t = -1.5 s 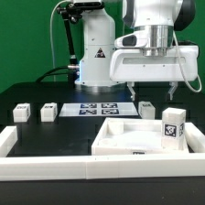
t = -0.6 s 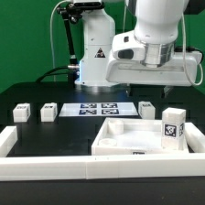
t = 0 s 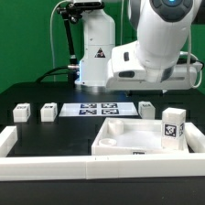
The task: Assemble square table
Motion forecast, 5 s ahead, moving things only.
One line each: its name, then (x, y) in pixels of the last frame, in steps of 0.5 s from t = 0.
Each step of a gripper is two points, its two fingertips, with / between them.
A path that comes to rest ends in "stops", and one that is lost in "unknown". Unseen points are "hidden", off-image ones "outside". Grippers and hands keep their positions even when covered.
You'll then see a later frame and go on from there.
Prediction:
white table leg: (147, 111) (147, 111) (147, 111) (147, 111) (147, 111) (147, 111) (147, 111) (146, 110) (145, 107) (142, 101) (137, 94)
gripper: (132, 96)/(158, 95) (129, 97)/(156, 96) (136, 103)/(162, 102) (134, 103)/(161, 102) (133, 105)/(159, 104) (135, 104)/(160, 105) (137, 111)/(163, 111) (139, 112)/(160, 113) (143, 113)/(154, 113) (136, 101)/(148, 101) (131, 90)/(143, 90)

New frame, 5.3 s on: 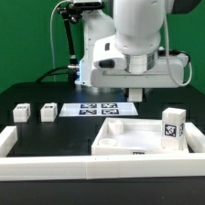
white table leg: (135, 94) (133, 96) (130, 94) (126, 90) (124, 91) (124, 92) (118, 91) (109, 95) (107, 100) (107, 102) (105, 107)
gripper: (129, 97)/(141, 97) (126, 92)/(139, 91) (125, 92)/(138, 92) (120, 86)/(134, 86) (116, 86)/(131, 86) (116, 86)/(132, 86) (108, 85)/(124, 84) (102, 85)/(118, 85) (100, 91)/(117, 92) (100, 93)/(117, 94) (94, 96)/(112, 98)

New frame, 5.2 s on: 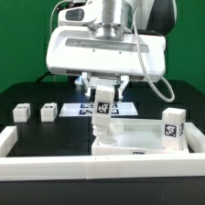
white table leg: (103, 110) (110, 114) (105, 115) (97, 114) (95, 113) (104, 116) (107, 120) (108, 123) (109, 124) (107, 124) (106, 124)
gripper: (95, 100)/(112, 101) (102, 104)/(119, 106) (94, 107)/(112, 108) (85, 107)/(103, 107) (86, 105)/(104, 105) (95, 108)/(113, 108) (99, 112)/(116, 112) (100, 117)/(118, 117) (100, 117)/(117, 117) (91, 118)/(127, 118) (83, 114)/(121, 115)

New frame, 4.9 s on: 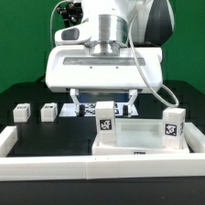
white table leg: (106, 124) (106, 124) (106, 124) (107, 124) (108, 124) (109, 124) (113, 125) (118, 125) (120, 125) stops
white square tabletop: (141, 138) (141, 138) (141, 138) (141, 138) (142, 138) (142, 138) (144, 138) (145, 137) stops
white table leg: (173, 128) (173, 128) (173, 128) (174, 128) (175, 128) (176, 128) (179, 126) (181, 124) stops
gripper: (85, 117)/(123, 117) (80, 109)/(119, 109) (87, 117)/(125, 113) (87, 118)/(125, 114) (98, 117)/(120, 116) (99, 118)/(117, 116) (106, 117)/(122, 118) (111, 116)/(122, 119) (117, 116)/(122, 120) (111, 115)/(133, 121) (106, 117)/(139, 120)

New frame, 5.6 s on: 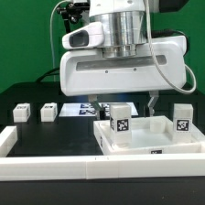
gripper: (105, 120)/(144, 117) (102, 122)/(139, 119) (113, 121)/(129, 120) (112, 121)/(129, 121) (116, 120)/(129, 121) (117, 120)/(127, 122) (104, 120)/(138, 122) (101, 122)/(140, 121) (102, 122)/(140, 120) (109, 122)/(132, 120) (112, 121)/(129, 121)

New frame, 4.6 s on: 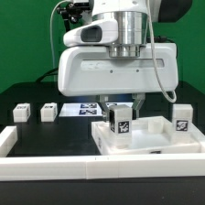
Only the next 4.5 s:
gripper: (112, 122)/(129, 120) (112, 121)/(129, 121) (112, 122)/(129, 122) (111, 121)/(125, 123) (107, 120)/(132, 124) (103, 121)/(141, 122) (105, 122)/(144, 121) (105, 123)/(140, 120) (109, 123)/(133, 121) (114, 122)/(129, 121)

